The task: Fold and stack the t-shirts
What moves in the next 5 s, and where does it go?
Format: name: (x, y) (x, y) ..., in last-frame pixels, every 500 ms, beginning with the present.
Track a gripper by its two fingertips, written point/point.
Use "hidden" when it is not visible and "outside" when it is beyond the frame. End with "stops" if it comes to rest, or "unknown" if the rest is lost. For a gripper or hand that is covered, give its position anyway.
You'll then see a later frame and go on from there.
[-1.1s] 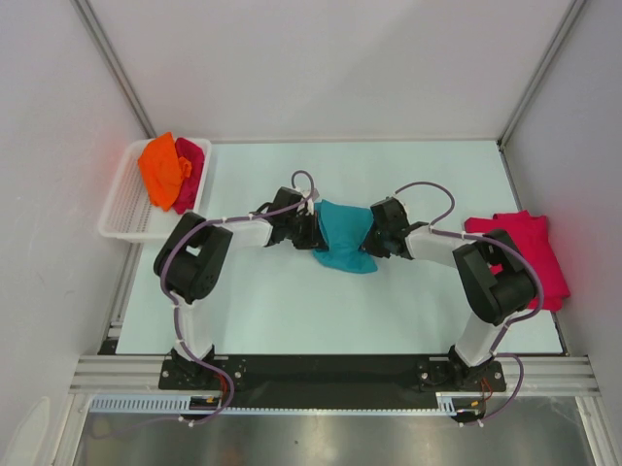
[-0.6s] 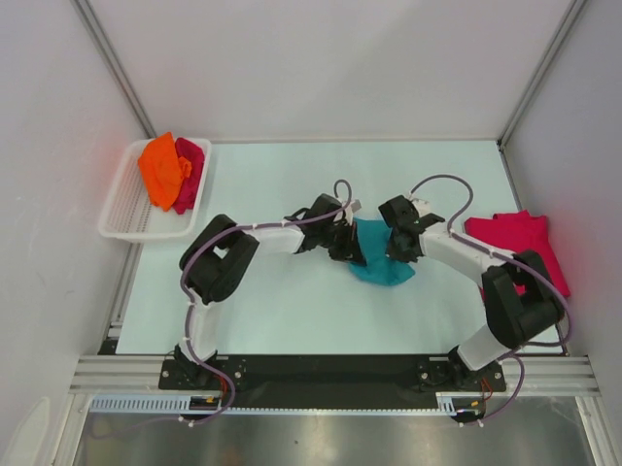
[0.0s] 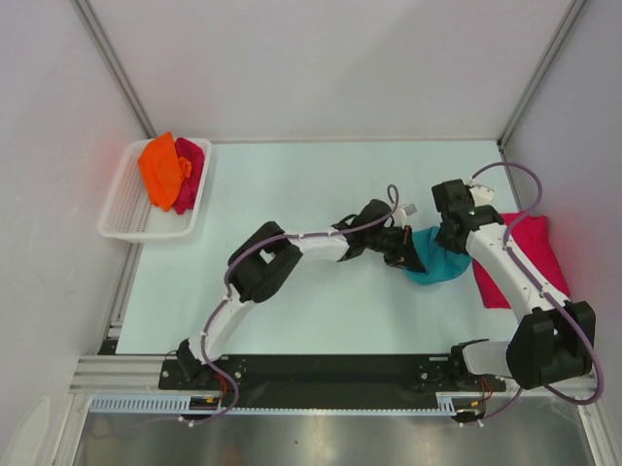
teal t-shirt: (437, 255) (465, 271) (473, 275) (478, 277) (489, 272) (500, 264) (508, 259) (512, 261) (515, 263) (527, 265) (531, 265)
robot's left gripper: (425, 272)/(425, 272) (456, 286)/(456, 286) (448, 308)/(467, 306) (385, 278)/(402, 271) (382, 281)/(400, 275) (381, 282)/(399, 277) (380, 283)/(398, 277) (379, 283)/(396, 278) (377, 283)/(394, 278) (368, 283)/(385, 277) (362, 282)/(381, 277)
robot's right gripper: (453, 246)/(453, 246) (482, 256)/(482, 256) (494, 259)/(494, 259) (507, 266)/(507, 266) (533, 262)/(533, 262) (544, 259)/(544, 259) (558, 255)/(558, 255) (549, 247)/(560, 259) (537, 231)/(549, 242) (501, 249)/(512, 256) (494, 239)/(505, 245)

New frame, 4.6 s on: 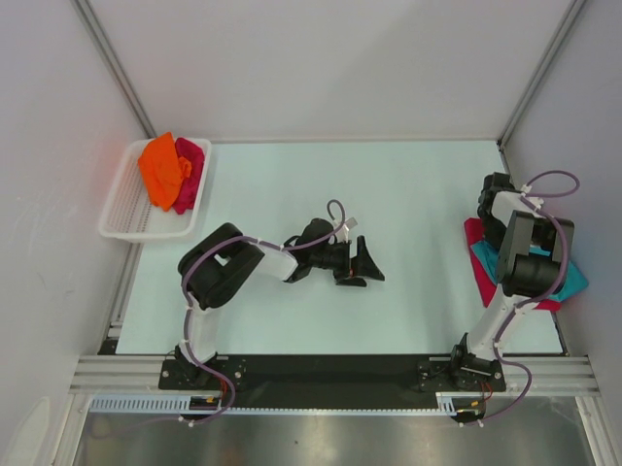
white basket with orange and crimson shirts: (155, 189) (155, 189) (155, 189) (155, 189) (155, 189) (155, 189) (155, 191) (157, 215) (165, 253) (171, 270) (169, 269)
robot's left gripper: (366, 283)/(383, 277) (353, 269)/(376, 269) (256, 201)/(292, 200) (186, 230)/(220, 217) (174, 208)/(209, 204) (181, 212)/(214, 208) (180, 216)/(209, 211) (197, 246)/(201, 245) (225, 282)/(229, 281) (225, 304)/(229, 302) (222, 303)/(226, 302)
robot's right gripper: (500, 249)/(511, 256) (471, 210)/(483, 215) (320, 217)/(332, 217) (299, 243)/(311, 242) (297, 246)/(309, 245) (312, 262)/(324, 261) (324, 252)/(337, 251) (334, 246)/(346, 245) (341, 255)/(353, 253) (342, 255)/(354, 253) (337, 260)/(349, 259)

